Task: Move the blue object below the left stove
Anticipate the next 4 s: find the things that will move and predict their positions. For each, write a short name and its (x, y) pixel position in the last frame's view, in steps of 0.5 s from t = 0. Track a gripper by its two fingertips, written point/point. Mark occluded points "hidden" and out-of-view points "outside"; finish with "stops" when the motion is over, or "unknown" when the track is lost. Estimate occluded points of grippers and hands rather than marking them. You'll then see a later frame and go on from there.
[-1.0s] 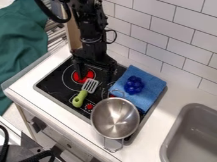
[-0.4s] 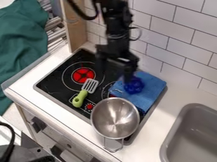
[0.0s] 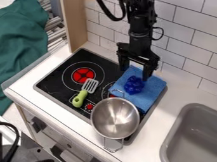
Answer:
blue toy berry cluster: (134, 85) (133, 85) (131, 84) (110, 69) (65, 66) (56, 76) (63, 95) stops
black robot gripper: (123, 70)/(145, 80) (123, 81)/(143, 88) (123, 84)/(140, 91) (102, 68)/(120, 75) (58, 68)/(74, 71) (49, 78)/(66, 82) (50, 85)/(72, 89) (62, 76)/(84, 83) (69, 70)/(92, 80)

